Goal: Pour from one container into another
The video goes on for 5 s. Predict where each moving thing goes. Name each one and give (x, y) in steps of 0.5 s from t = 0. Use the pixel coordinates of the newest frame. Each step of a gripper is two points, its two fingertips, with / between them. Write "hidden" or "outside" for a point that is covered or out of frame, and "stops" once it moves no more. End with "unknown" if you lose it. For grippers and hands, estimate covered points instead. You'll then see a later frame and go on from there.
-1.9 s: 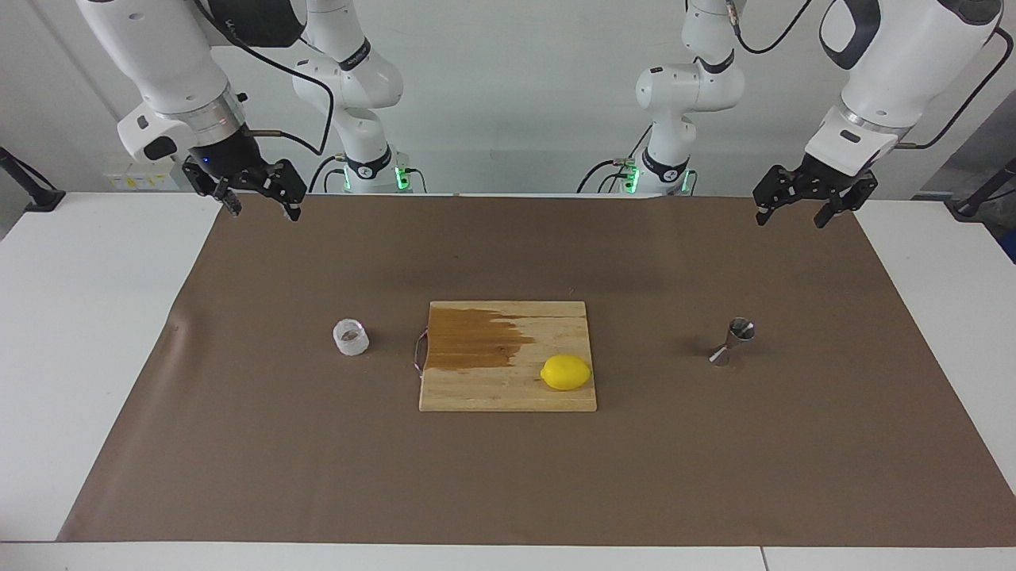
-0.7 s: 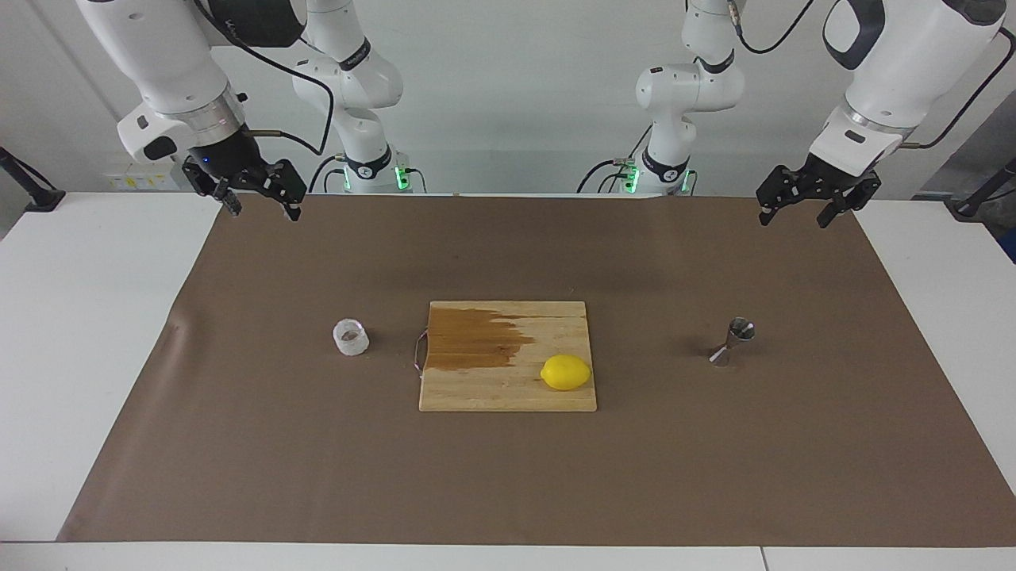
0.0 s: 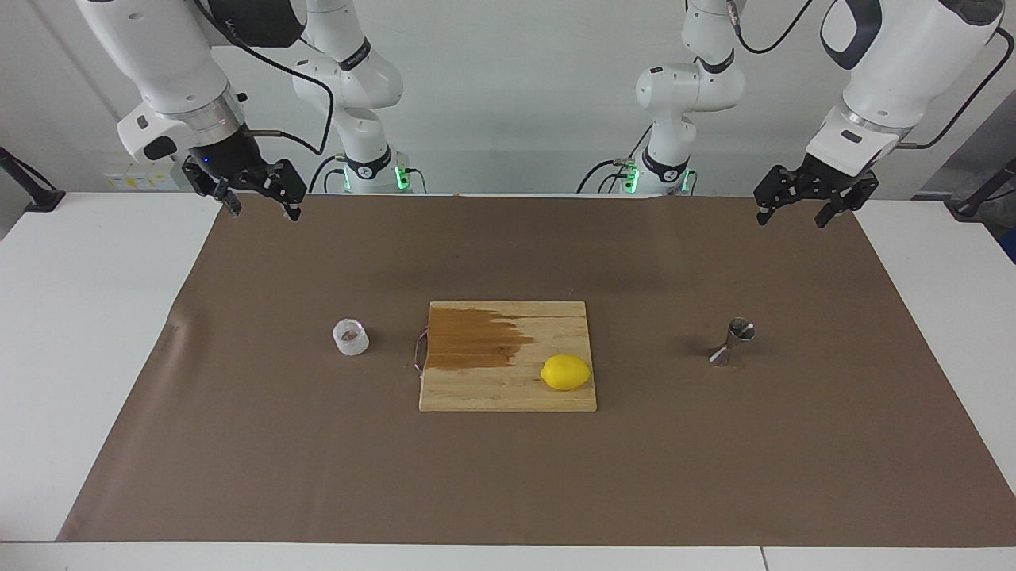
robot's left gripper: (765, 220)/(819, 222) (759, 226)/(811, 228) (744, 248)/(789, 246) (734, 276)/(758, 259) (733, 306)/(747, 280) (737, 322)/(743, 290) (742, 337)/(743, 303) (745, 347)/(744, 312) (743, 345)/(742, 309) (735, 341)/(735, 309) (734, 339)/(734, 311)

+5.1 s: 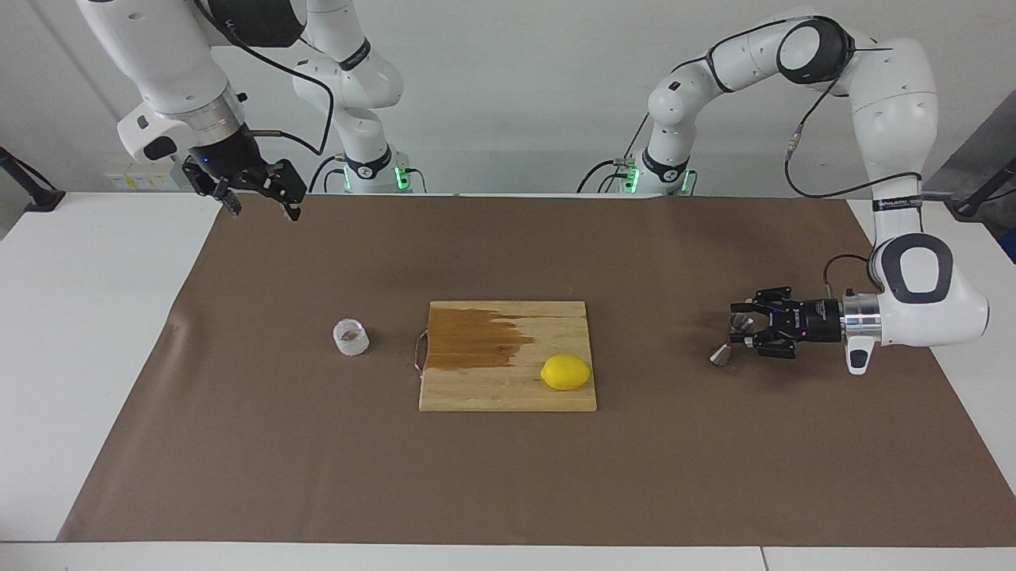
metal jigger: (732, 341) (731, 340) (730, 339) (727, 338) (722, 338) (663, 329) (601, 325) (541, 328) (487, 331) (473, 328) (472, 327)
robot's left gripper: (734, 339)/(734, 311) (731, 335)/(731, 314) (731, 335)/(731, 315) (725, 334)/(725, 314) (712, 334)/(712, 312) (661, 325)/(662, 303) (595, 321)/(596, 297) (533, 327)/(532, 302) (481, 335)/(476, 311) (466, 332)/(458, 309) (464, 330)/(456, 308)

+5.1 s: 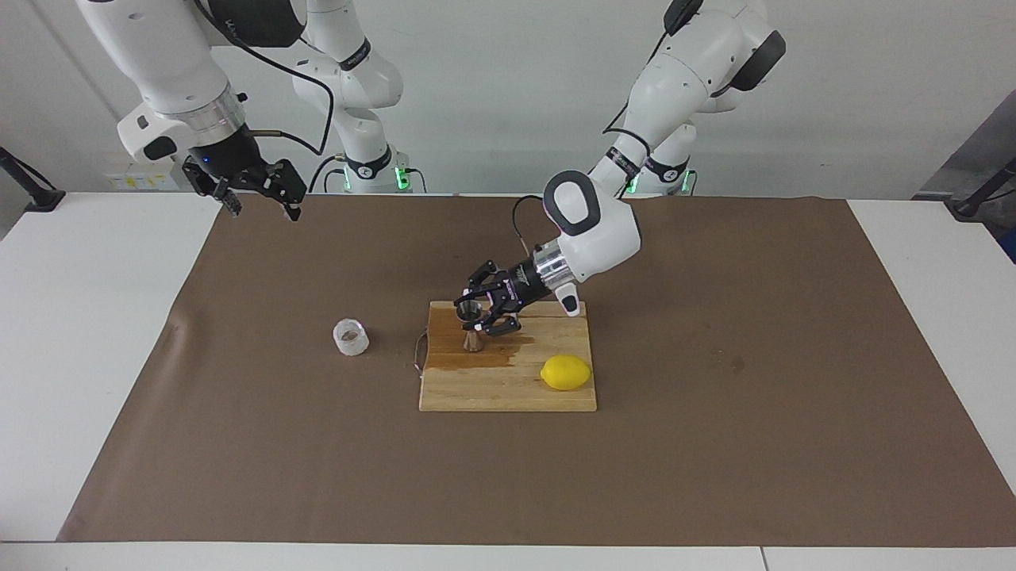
robot's left gripper: (463, 330)/(456, 308) (464, 331)/(456, 309) (465, 331)/(457, 309) (473, 339)/(460, 299) (458, 322)/(448, 281) (463, 291)/(461, 253) (506, 279)/(525, 255) (550, 261)/(589, 248) (641, 247)/(691, 245) (742, 248)/(796, 251) (758, 237)/(812, 241)
robot's right gripper: (239, 211)/(294, 215) (239, 211)/(294, 215) (239, 211)/(294, 215) (239, 211)/(295, 215) (232, 211)/(289, 208) (200, 235)/(254, 209) (259, 302)/(288, 262) (317, 353)/(332, 311) (345, 361)/(354, 321) (354, 362)/(362, 323) (359, 356)/(363, 335)

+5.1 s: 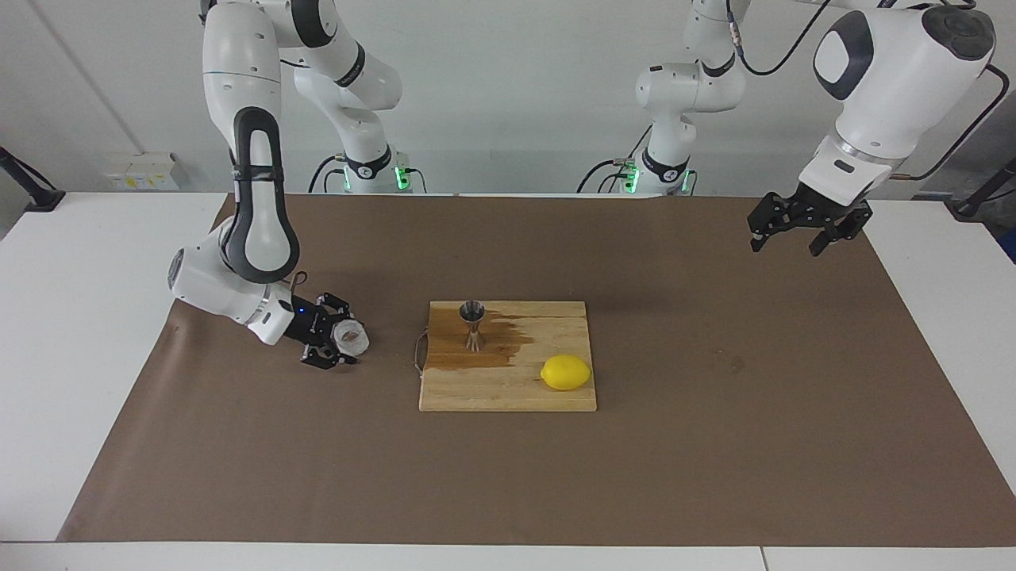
small translucent white cup: (351, 336) (357, 332) (426, 298) (450, 292) (449, 289) (448, 288) (448, 290) (444, 292) stops
robot's left gripper: (758, 226)/(812, 231) (765, 216)/(821, 220) (766, 215)/(821, 219) (766, 214)/(822, 218) (773, 216)/(828, 219) (769, 217)/(824, 218) (774, 218)/(829, 219) stops
robot's right gripper: (361, 357)/(365, 336) (380, 331)/(387, 309) (420, 319)/(428, 297) (441, 311)/(449, 291) (438, 309)/(445, 290) (437, 309)/(444, 289) (433, 310)/(439, 290) (432, 310)/(437, 291) (434, 315)/(438, 296) stops

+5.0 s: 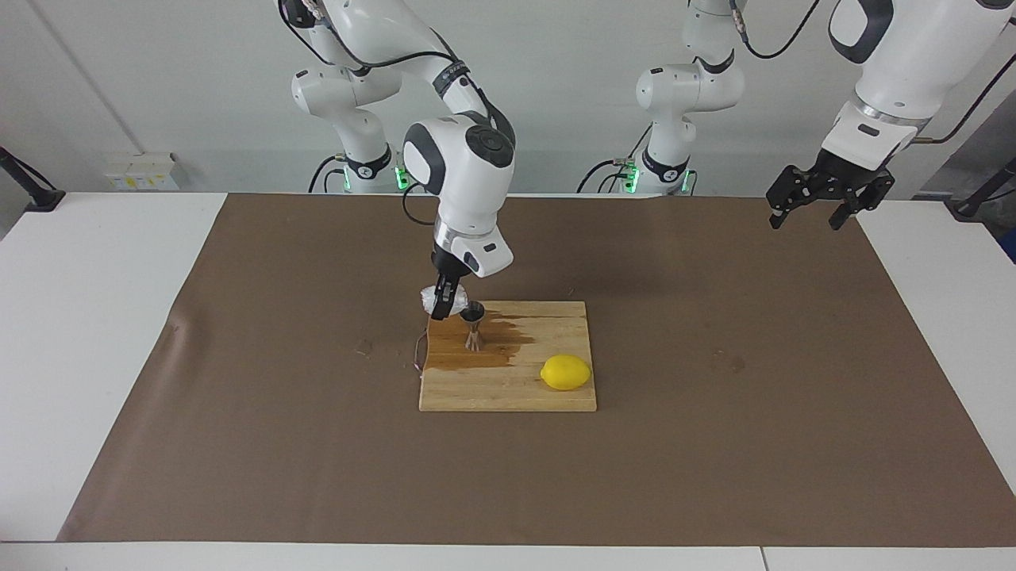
small translucent white cup: (444, 300) (444, 302) (446, 299) (407, 306) (355, 317) (345, 324) (345, 331) stops
robot's right gripper: (437, 318)/(440, 298) (440, 319)/(445, 299) (439, 320)/(443, 299) (399, 331)/(400, 308) (356, 339)/(358, 318) (353, 343)/(354, 324) (352, 353)/(353, 334) (347, 353)/(353, 317) (318, 317)/(337, 277) (319, 296)/(359, 272) (290, 240)/(342, 242)

